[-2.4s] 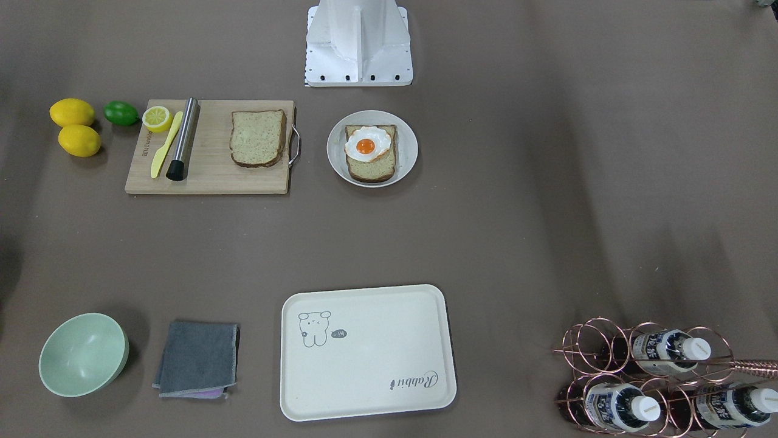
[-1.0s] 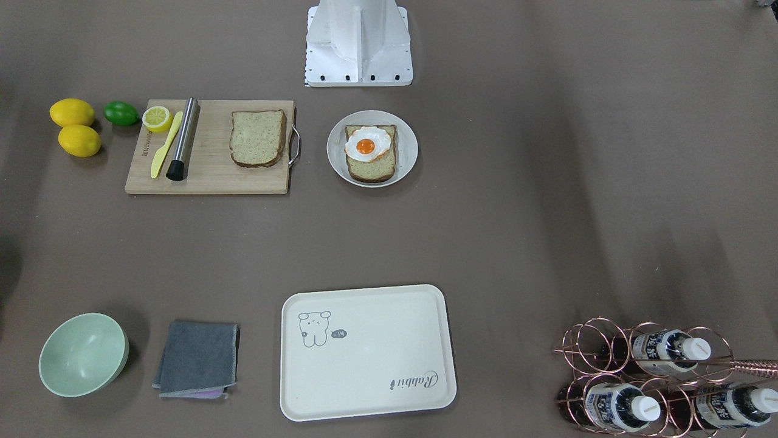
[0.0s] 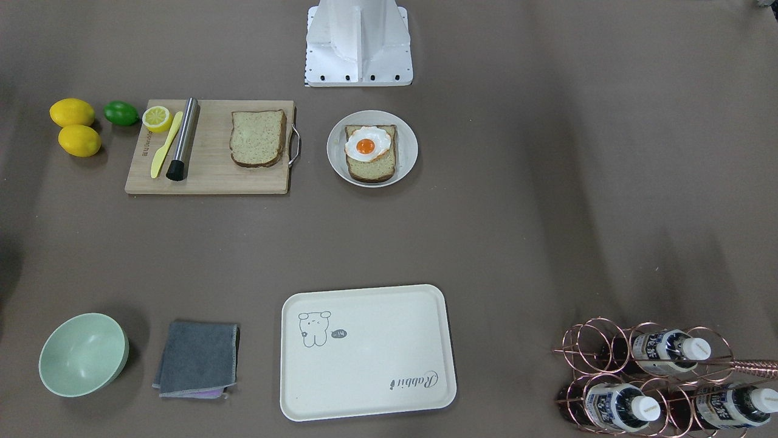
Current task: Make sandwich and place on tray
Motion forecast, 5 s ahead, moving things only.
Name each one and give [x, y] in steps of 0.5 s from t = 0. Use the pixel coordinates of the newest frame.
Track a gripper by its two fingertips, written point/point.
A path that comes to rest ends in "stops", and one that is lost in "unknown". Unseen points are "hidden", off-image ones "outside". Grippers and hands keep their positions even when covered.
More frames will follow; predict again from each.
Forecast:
robot's left gripper: outside outside outside outside [748, 222]/[697, 205] [623, 200]/[580, 184] [584, 196]/[542, 181] [577, 198]/[534, 182] stops
robot's right gripper: outside outside outside outside [58, 205]/[5, 218] [162, 164]/[117, 174] [225, 143]/[185, 149] [241, 136]/[204, 142] [241, 138]/[210, 142] [245, 139]/[217, 143] [242, 141]/[227, 143]

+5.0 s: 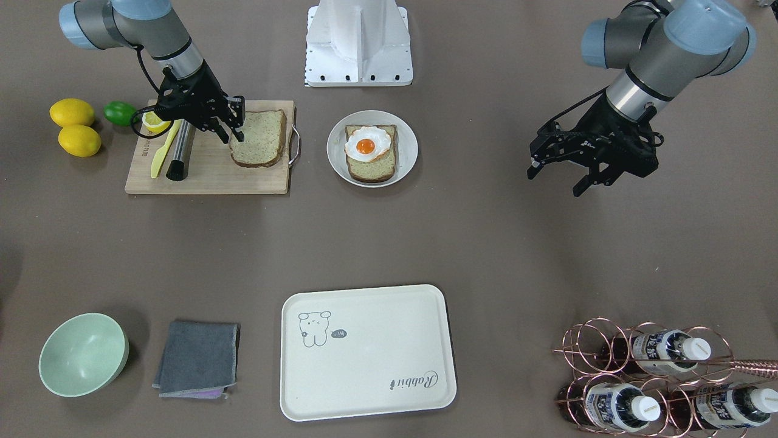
plain bread slice: [258, 137] [259, 136] [261, 134] [302, 135] [346, 136] [362, 136] [375, 135] [375, 140] stops
robot's right gripper: [241, 141]/[227, 143] [237, 140]/[236, 140] [241, 130]/[240, 130] [282, 130]/[281, 130] [336, 131]/[334, 131] [357, 126]/[356, 127] [359, 131]/[358, 132] [354, 137]/[353, 138] [351, 140]/[350, 141] [358, 138]/[338, 144] [344, 149]/[305, 157]

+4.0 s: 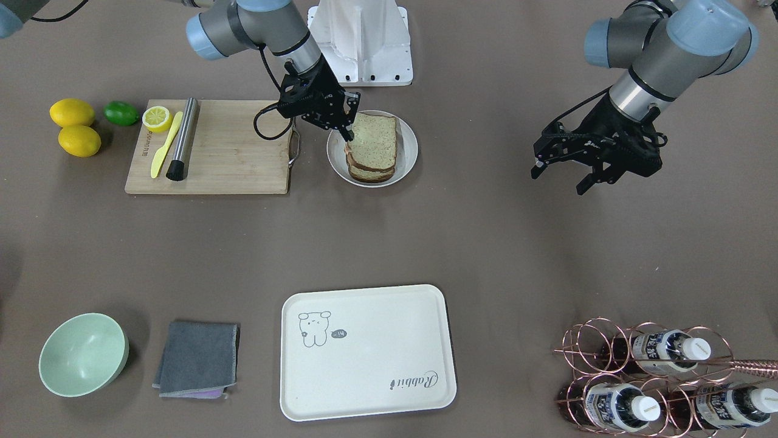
robot's left gripper: [580, 193]/[537, 178] [580, 193]/[537, 178] [578, 192]/[535, 177] [529, 181]/[489, 168] [458, 161]/[419, 148] [444, 156]/[407, 143] [440, 157]/[403, 145] [442, 160]/[408, 150] [428, 161]/[410, 154] [422, 157]/[407, 151] [414, 154]/[413, 153]
robot's right gripper: [351, 140]/[350, 140] [357, 139]/[339, 144] [347, 147]/[309, 155] [252, 180]/[210, 185] [102, 193]/[52, 202] outside outside outside stops

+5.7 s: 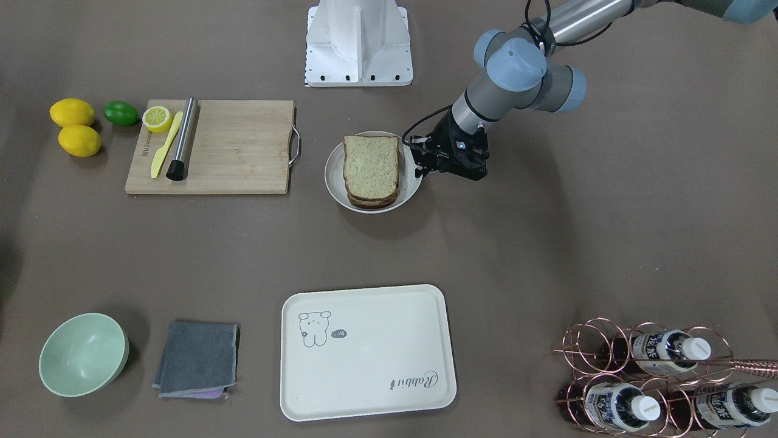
plain bread slice: [371, 168] [381, 231] [385, 295] [370, 338] [359, 341] stops
round white plate: [373, 172] [384, 234] [389, 296] [376, 340] [365, 344] stops
bread slice with fried egg: [371, 176] [382, 239] [387, 302] [373, 345] [361, 349] stops
robot's left gripper: [420, 178]/[419, 178] [443, 247]/[442, 247] [444, 311]/[442, 311] [433, 344]/[431, 344] [418, 343]/[417, 343] [433, 349]/[406, 347] [474, 343]/[424, 337] [543, 230]/[495, 224] [670, 183]/[620, 173] outside/[774, 173] outside

